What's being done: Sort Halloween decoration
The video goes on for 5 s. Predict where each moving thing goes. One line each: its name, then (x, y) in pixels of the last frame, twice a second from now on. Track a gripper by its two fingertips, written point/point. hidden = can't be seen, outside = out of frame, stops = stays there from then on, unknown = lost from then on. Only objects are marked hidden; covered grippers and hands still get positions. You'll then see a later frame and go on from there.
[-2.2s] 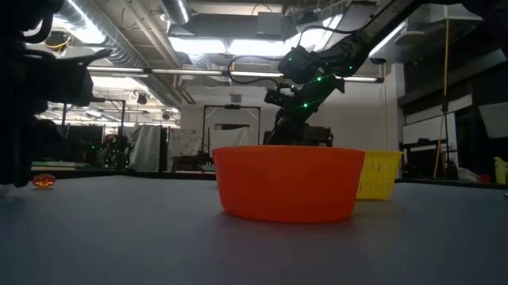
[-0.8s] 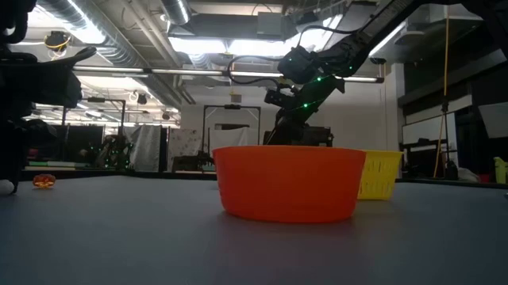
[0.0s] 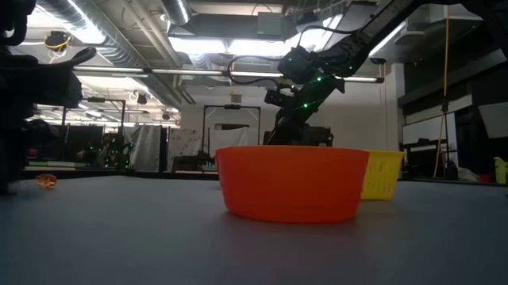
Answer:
robot's left gripper: (6, 199)/outside (15, 196)/(6, 195) (115, 155)/(111, 148) (136, 159)/(136, 155) (126, 195)/(124, 196) (126, 197)/(125, 199) (126, 197)/(125, 199) (128, 197)/(127, 198) (136, 192)/(137, 191) (168, 170)/(170, 165) (159, 179)/(159, 175)

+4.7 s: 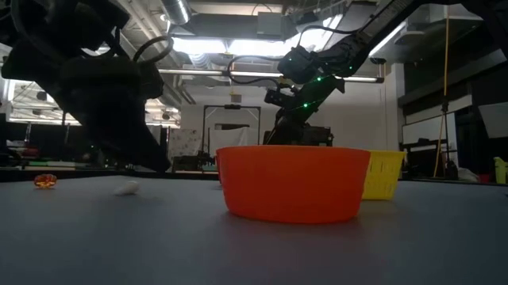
small white ghost figure: (127, 188) (127, 188) hidden (123, 188) (125, 188) (128, 188) (132, 188) (133, 188) (133, 188) hidden (156, 188)
robot's left gripper: (167, 171)/(168, 167) (149, 187)/(146, 184) (136, 196)/(131, 195) (133, 192)/(127, 189) (130, 194)/(124, 192) (130, 193)/(126, 192) (134, 190)/(132, 190) (139, 187)/(137, 186) (143, 185)/(141, 183) (141, 192)/(140, 192) (140, 195)/(139, 195)

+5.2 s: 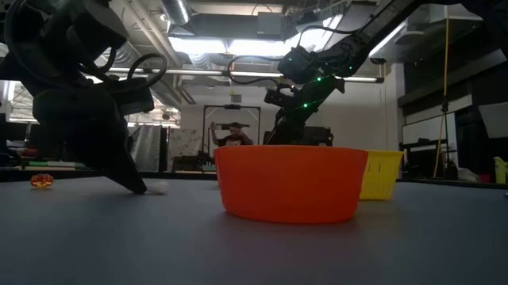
robot's left gripper: (139, 195)/(138, 196) (147, 190)/(146, 189) (166, 174)/(161, 175) (168, 187)/(161, 192) (170, 189)/(165, 193) (169, 193)/(165, 195) (168, 194)/(165, 195) (175, 188)/(173, 189) (188, 182)/(187, 181) (176, 154)/(174, 151) (179, 151)/(175, 149)
robot's right gripper: (266, 148)/(267, 143) (266, 148)/(267, 143) (266, 148)/(267, 143) (266, 148)/(267, 143) (266, 148)/(267, 143) (266, 148)/(267, 143) (266, 148)/(267, 143) (266, 148)/(267, 143) (266, 148)/(267, 143) (266, 148)/(267, 143) (269, 132)/(271, 129)

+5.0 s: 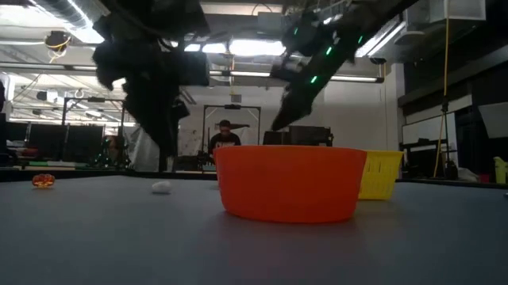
small white ghost figure: (161, 188) (161, 188) (161, 188) (161, 188) (161, 188) (164, 188) (168, 188) (173, 188) (190, 173) (207, 157) (225, 142)
robot's left gripper: (179, 151)/(175, 149) (172, 164)/(166, 161) (168, 185)/(159, 184) (166, 195)/(157, 196) (164, 196)/(159, 196) (166, 195)/(161, 196) (179, 189)/(175, 189) (180, 187)/(177, 187) (180, 188)/(177, 188) (196, 173)/(194, 173) (242, 131)/(242, 130)
robot's right gripper: (269, 132)/(271, 129) (329, 45)/(325, 50) (372, 12)/(360, 25) (377, 27)/(362, 41) stops

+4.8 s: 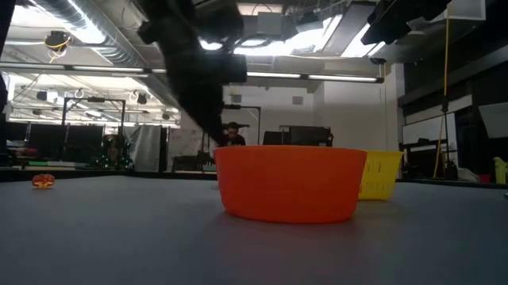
small white ghost figure: (217, 148) (236, 133) (238, 134) hidden hidden hidden hidden hidden hidden hidden hidden
robot's left gripper: (221, 150)/(221, 149) (250, 120)/(251, 121) (241, 132)/(242, 132) (241, 131)/(244, 131) stops
robot's right gripper: (377, 28)/(363, 42) (377, 28)/(363, 42) (377, 28)/(363, 42) (399, 31)/(383, 47) (450, 63)/(436, 80) outside outside outside outside outside outside

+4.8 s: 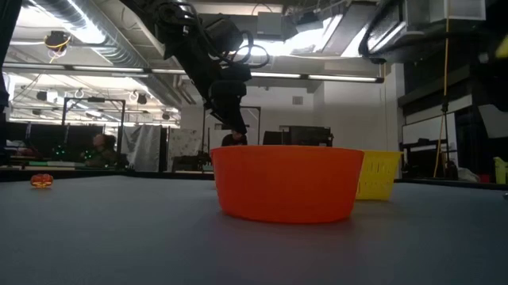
robot's left gripper: (241, 131)/(244, 132) (240, 108)/(241, 108) (173, 93)/(166, 89) (106, 96)/(97, 91) (55, 145)/(49, 144) (47, 173)/(39, 169) (50, 177)/(42, 175) (40, 190)/(33, 190) stops
robot's right gripper: outside (404, 138)/(406, 141) (288, 111)/(290, 114) (279, 106)/(281, 111) (275, 97)/(286, 117) stops

